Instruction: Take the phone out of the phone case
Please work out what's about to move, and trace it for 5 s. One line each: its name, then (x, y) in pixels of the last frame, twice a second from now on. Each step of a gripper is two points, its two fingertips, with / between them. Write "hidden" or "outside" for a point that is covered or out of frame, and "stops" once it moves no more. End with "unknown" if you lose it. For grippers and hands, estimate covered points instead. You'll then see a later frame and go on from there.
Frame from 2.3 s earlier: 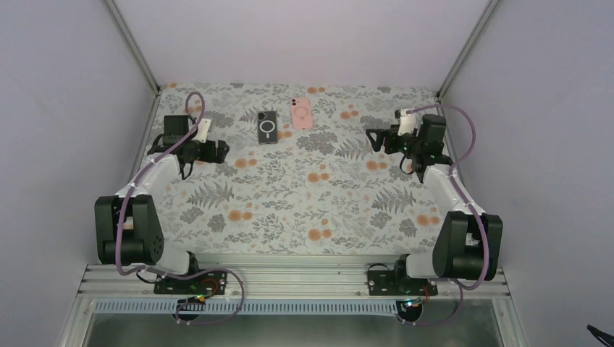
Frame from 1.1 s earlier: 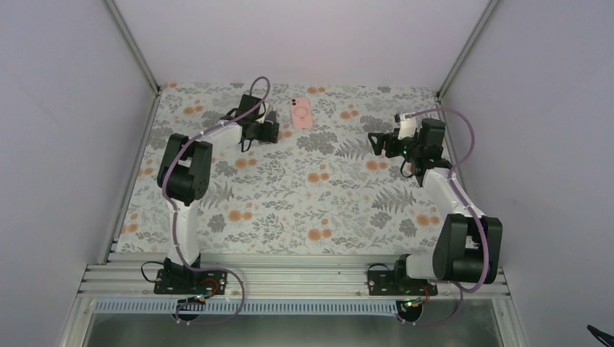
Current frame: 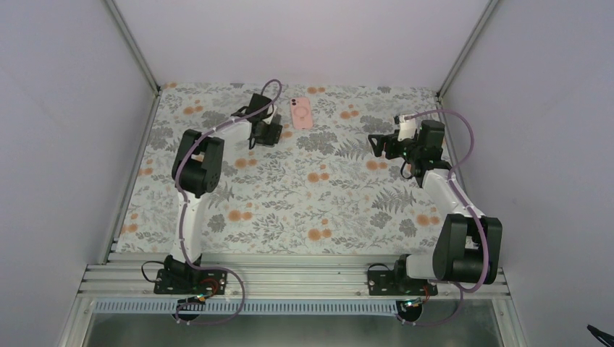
black phone in clear case: (270, 129) (266, 161) (267, 181) (269, 188) (269, 188) (274, 175) (289, 162) (301, 159) (308, 158) (316, 159) (327, 157)
robot's left gripper: (259, 130)/(279, 136) (256, 156)/(271, 171) (261, 177)/(267, 197) (264, 178)/(269, 202) (263, 179)/(269, 199) (267, 172)/(274, 192) (286, 150)/(292, 173) (297, 148)/(303, 172) (306, 147)/(311, 171) (315, 135)/(322, 166) (323, 140)/(326, 174)
robot's right gripper: (369, 137)/(394, 132) (370, 137)/(394, 131) (369, 137)/(393, 131) (370, 137)/(394, 131) (367, 140)/(390, 131) (363, 136)/(382, 126) (343, 138)/(353, 140) (328, 155)/(335, 157) (326, 156)/(330, 157) (332, 155)/(332, 155) (347, 152)/(347, 153)

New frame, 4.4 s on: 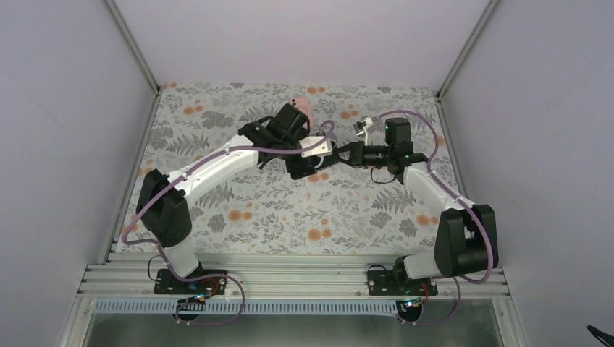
black phone in clear case: (314, 159) (324, 157) (331, 157) (330, 161) (330, 164) (328, 163) (326, 161) (319, 139) (313, 114) (305, 97) (298, 94)
robot's left gripper: (311, 145)/(316, 173) (320, 136)/(325, 170) (329, 155)/(326, 186) (327, 152)/(325, 177) (326, 160)/(324, 173) (325, 161)/(325, 164) (319, 157)/(319, 160) (318, 139)/(319, 142) (308, 125)/(310, 128) (293, 97)/(295, 100) (293, 108)/(293, 110)
robot's right gripper: (330, 155)/(330, 155) (345, 152)/(346, 152) (348, 157)/(348, 158) (348, 162)/(348, 164) (348, 163)/(348, 164) (349, 163)/(349, 165) (351, 145)/(351, 163) (359, 117)/(366, 119) (364, 96)/(374, 80) (357, 93)/(362, 71) (327, 108)/(328, 98)

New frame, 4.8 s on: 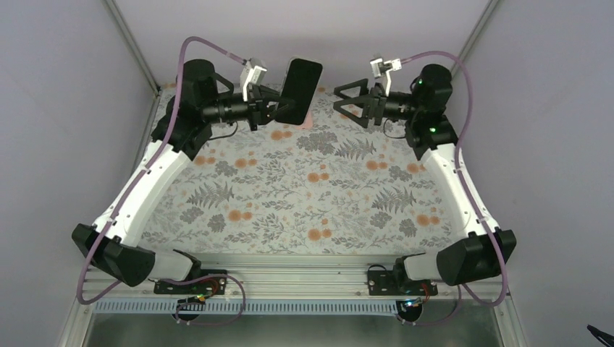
black phone in clear case: (298, 91) (298, 99) (297, 106) (297, 109) (297, 112) (304, 113) (314, 112) (322, 111) stops
robot's left gripper: (292, 100)/(293, 102) (294, 113)/(294, 114) (293, 115)/(293, 116) (293, 117)/(293, 118) (293, 117)/(293, 119) (290, 105)/(293, 127) (290, 116)/(292, 140) (295, 126)/(297, 144) (296, 125)/(299, 140) stops
robot's right gripper: (334, 105)/(335, 92) (317, 107)/(316, 103) (305, 97)/(304, 97) (300, 97)/(300, 97) (299, 99)/(299, 99) (313, 97)/(312, 97) (325, 99)/(324, 98) stops

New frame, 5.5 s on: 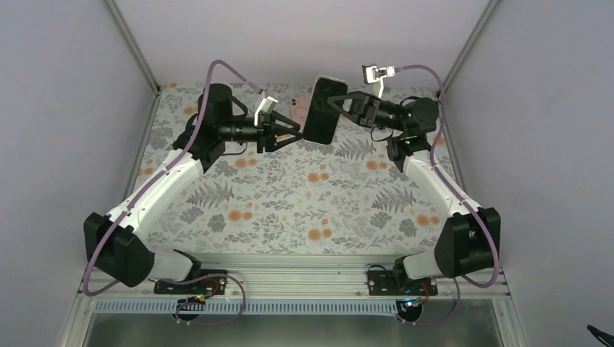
robot's left gripper: (299, 127)/(301, 135) (299, 126)/(301, 133) (299, 125)/(301, 133) (298, 124)/(302, 131) (288, 129)/(294, 134) (294, 132)/(295, 145) (302, 137)/(300, 151) (304, 133)/(302, 146) (304, 133)/(304, 144) (301, 130)/(303, 140) (300, 122)/(303, 133)

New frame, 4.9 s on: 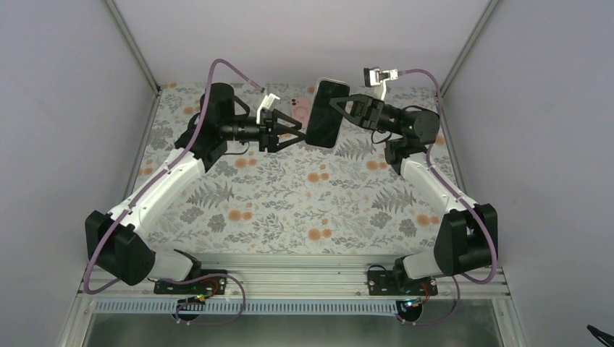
black phone in clear case: (327, 114) (323, 116) (319, 127) (321, 129) (324, 126) (322, 129) (320, 133) (317, 140) (316, 148) (319, 153) (319, 140)
robot's left gripper: (301, 125)/(303, 135) (298, 119)/(303, 128) (302, 121)/(303, 130) (300, 126)/(302, 137) (304, 113)/(305, 124) (307, 108)/(308, 114) (309, 107)/(309, 110) (308, 115)/(308, 116) (309, 124)/(309, 126) (314, 129)/(314, 131) (310, 112)/(311, 122)
robot's right gripper: (329, 102)/(328, 102) (326, 102)/(325, 102) (315, 113)/(314, 113) (318, 112)/(318, 112) (321, 111)/(320, 111) (319, 114)/(318, 114) (316, 117)/(315, 116) (313, 120)/(313, 118) (314, 134)/(315, 132) (314, 141)/(315, 140) (314, 132)/(314, 131)

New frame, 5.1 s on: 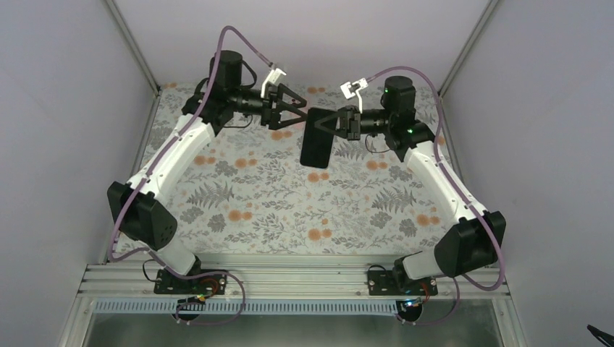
black phone in clear case: (319, 138) (329, 109) (331, 105) (332, 106) (333, 108) (334, 110) stops
robot's left gripper: (306, 104)/(307, 118) (296, 103)/(297, 122) (301, 116)/(300, 130) (307, 120)/(306, 134) (304, 121)/(304, 131) (304, 126)/(302, 135) (309, 123)/(306, 134) (308, 124)/(306, 133) (308, 124)/(307, 132) (307, 124)/(305, 133) (305, 125)/(301, 136)
robot's right gripper: (315, 125)/(315, 124) (329, 94)/(328, 94) (333, 89)/(333, 88) (334, 89)/(334, 89) (335, 91)/(335, 91) (336, 92)/(336, 92) stops

